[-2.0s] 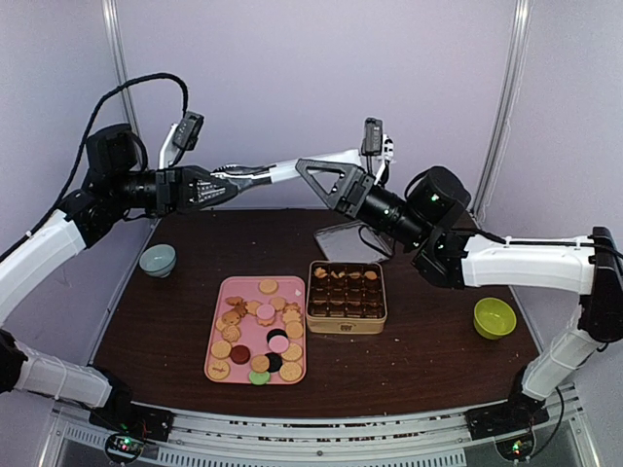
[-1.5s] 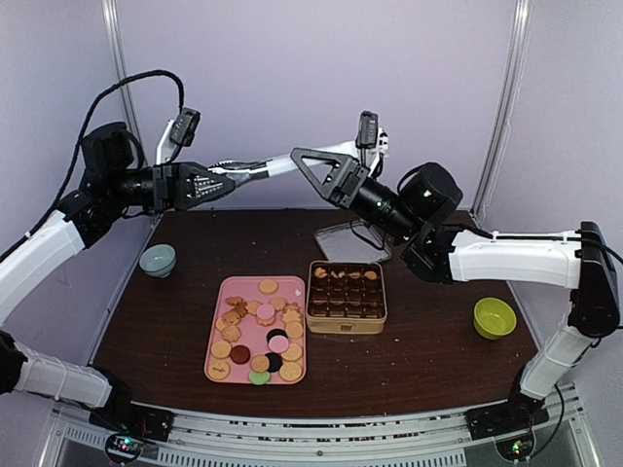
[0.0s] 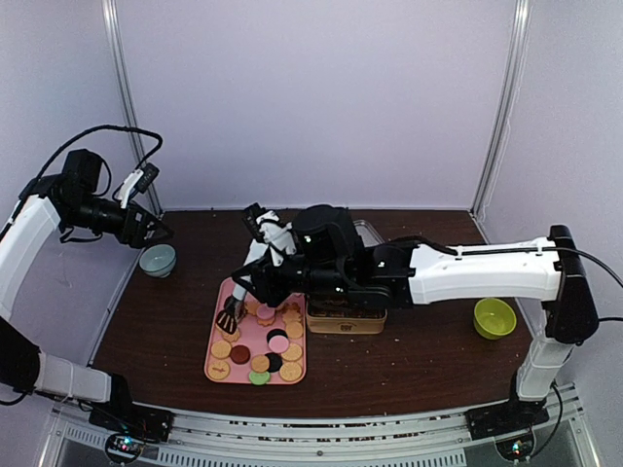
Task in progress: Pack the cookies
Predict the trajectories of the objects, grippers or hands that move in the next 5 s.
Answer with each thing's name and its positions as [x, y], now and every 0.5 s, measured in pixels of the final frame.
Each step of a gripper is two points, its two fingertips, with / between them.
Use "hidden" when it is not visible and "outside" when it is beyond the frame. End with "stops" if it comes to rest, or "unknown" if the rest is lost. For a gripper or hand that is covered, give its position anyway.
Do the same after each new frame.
white-handled tongs: [243, 285] [232, 292] [230, 295] [227, 291] [224, 295] [225, 300] [236, 294] [297, 244] [329, 237] [327, 236] [322, 246]
small golden cookie: [223, 323] [223, 323] [223, 323] [223, 323] [223, 323] hidden hidden [283, 272] [318, 266] [321, 266] [318, 277]
golden flower cookie: [231, 317] [231, 317] [231, 317] hidden hidden hidden hidden [234, 297] stops
chocolate chip cookie: [231, 334] [231, 334] [228, 331] [226, 329] [225, 329] hidden hidden [228, 319] stops
robot's left gripper: [160, 225]/[173, 234] [161, 239]/[173, 249] [163, 239]/[174, 249] [164, 240]/[175, 250] [165, 240]/[175, 250] [167, 242]/[176, 252] [168, 242]/[176, 251] [169, 248]/[178, 257] [175, 256]/[183, 265] [178, 260]/[185, 268] [177, 252]/[184, 261]
robot's right gripper: [234, 276]/[247, 266] [223, 292]/[236, 282] [223, 292]/[237, 281] [216, 289]/[232, 278] [213, 295]/[229, 284] [215, 303]/[227, 294] [224, 293]/[236, 284] [295, 235]/[308, 230] [329, 233]/[341, 228] [318, 234]/[330, 228] [314, 245]/[326, 238]

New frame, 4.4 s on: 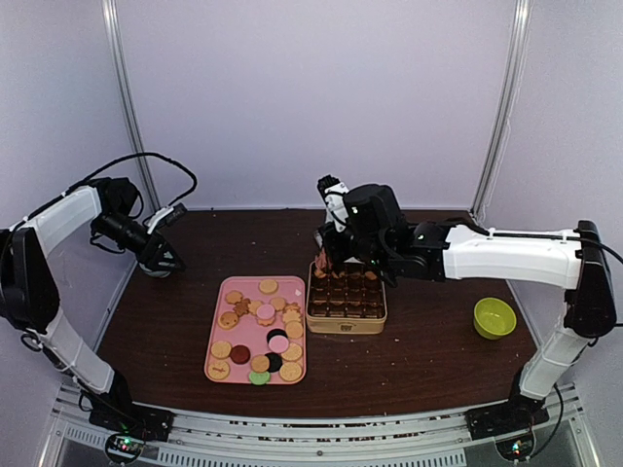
white-handled tongs: [328, 233] [324, 244] [321, 244] [320, 241] [303, 245] [276, 254] [250, 253] [247, 265] [252, 269] [266, 250] [309, 236]
small golden cookie: [322, 263] [318, 274] [317, 281] [317, 286] hidden hidden hidden hidden hidden hidden [317, 286]
golden flower cookie: [255, 306] [255, 306] [255, 306] [255, 306] [255, 306] [255, 306] [255, 306] [255, 306] [256, 306] [263, 285] [305, 272]
robot's left gripper: [178, 261]/[185, 269] [177, 254]/[185, 263] [176, 250]/[184, 260] [177, 250]/[183, 260] [172, 250]/[179, 258] [169, 249]/[177, 256] [168, 256]/[175, 264] stops
robot's right gripper: [321, 230]/[333, 224] [316, 241]/[327, 235] [315, 245]/[326, 238] [313, 245]/[326, 236] [311, 225]/[323, 218] [262, 253]/[274, 244] [240, 252]/[253, 243] [238, 267]/[250, 258] [247, 270]/[254, 265] [250, 250]/[259, 245] [314, 214]/[323, 211]

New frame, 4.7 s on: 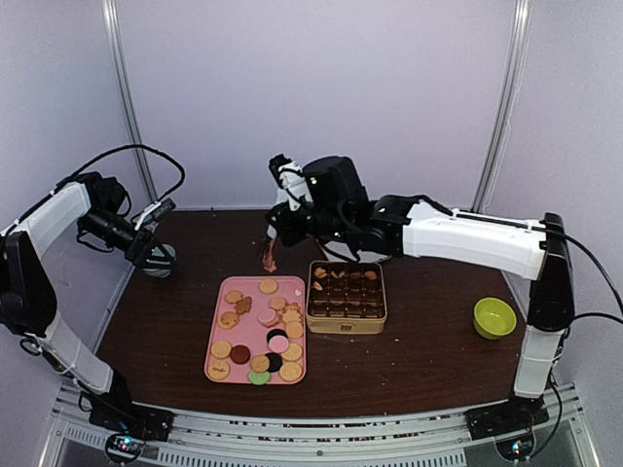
white-handled tongs: [276, 229] [331, 240] [334, 243] [337, 246] [341, 236] [343, 208] [348, 232] [343, 243] [305, 247] [284, 260] [277, 265]
gold cookie tin: [347, 297] [347, 297] [347, 297] [347, 297] [347, 297] [347, 297] [347, 305] [348, 325] [349, 329] stops
small golden cookie: [317, 286] [317, 286] [317, 286] [317, 286] [317, 286] [317, 286] [318, 293] [319, 313] [318, 318] stops
golden flower cookie: [270, 265] [329, 277] [333, 279] [336, 281] [336, 284] [336, 285] [338, 293] [339, 313] [337, 317] stops
robot's right gripper: [269, 216]/[278, 212] [323, 235]/[332, 230] [331, 240]/[340, 235] [328, 239]/[337, 234] [330, 238]/[343, 231] [336, 206]/[345, 203] [343, 236]/[350, 233] [333, 245]/[341, 241] [305, 236]/[314, 232] [273, 275]/[282, 269] [263, 254]/[274, 247]

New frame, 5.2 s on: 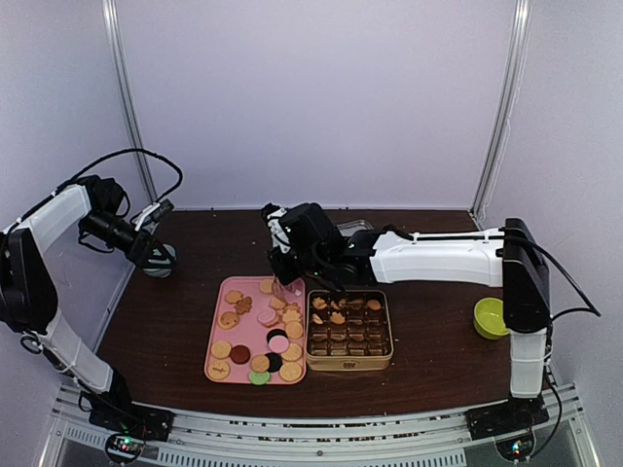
white-handled tongs: [278, 263] [277, 262] [273, 258] [266, 254] [261, 255] [267, 260] [272, 265] [278, 268] [284, 263] [332, 228] [363, 249]
golden swirl cookie: [276, 303] [275, 304] [275, 304] [275, 304] [276, 303] [278, 303] [280, 302] [283, 301] [287, 297] [320, 262] [351, 285]
robot's right gripper: [270, 259]/[282, 251] [267, 258]/[283, 249] [265, 248]/[281, 240] [253, 239]/[267, 233] [251, 245]/[264, 239] [254, 254]/[267, 248] [265, 263]/[279, 256] [271, 266]/[285, 258] [276, 260]/[288, 254] [321, 214]/[334, 210] [355, 241]/[368, 238]

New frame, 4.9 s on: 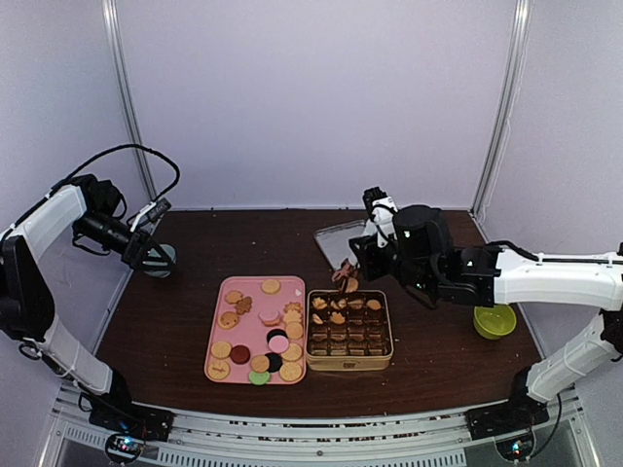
white-handled tongs: [362, 248] [366, 252] [368, 264] [366, 266] [366, 263] [364, 263] [362, 264] [360, 265] [362, 260] [365, 255] [365, 253]
golden swirl cookie: [350, 284] [355, 289] [359, 301] stops
robot's right gripper: [352, 242]/[365, 238] [356, 244]/[369, 241] [357, 255]/[373, 250] [357, 255]/[372, 250] [360, 249]/[372, 245] [355, 243]/[365, 240] [358, 250]/[366, 247] [353, 256]/[361, 253] [354, 250]/[362, 247] [357, 243]/[365, 240] [359, 238]/[368, 235]

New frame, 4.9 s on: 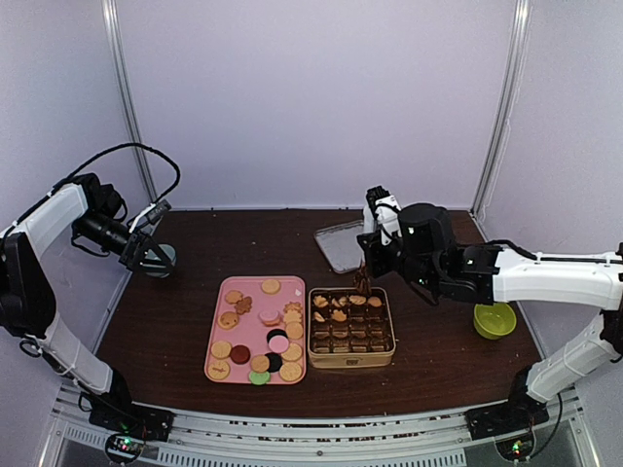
white-handled tongs: [367, 251] [359, 257] [310, 255] [258, 251] [233, 262] [223, 259] [225, 259] [233, 257] [265, 240] [349, 260] [361, 267]
golden flower cookie: [234, 297] [234, 297] [234, 297] [234, 297] [234, 297] [234, 297] [236, 294] [240, 289] [268, 273] [347, 297] [359, 304]
robot's left gripper: [169, 263]/[172, 270] [169, 263]/[172, 270] [169, 263]/[172, 270] [140, 255]/[159, 270] [125, 249]/[151, 263] [134, 254]/[158, 268] [137, 257]/[159, 273] [139, 259]/[160, 275] [140, 259]/[160, 275] [143, 258]/[162, 273] [144, 256]/[163, 270]
robot's right gripper: [360, 238]/[368, 235] [352, 247]/[360, 243] [335, 222]/[344, 218] [252, 240]/[262, 234] [218, 252]/[230, 244] [213, 246]/[226, 239] [217, 247]/[234, 239] [223, 248]/[235, 242] [255, 211]/[268, 205] [342, 249]/[356, 244] [350, 252]/[365, 248]

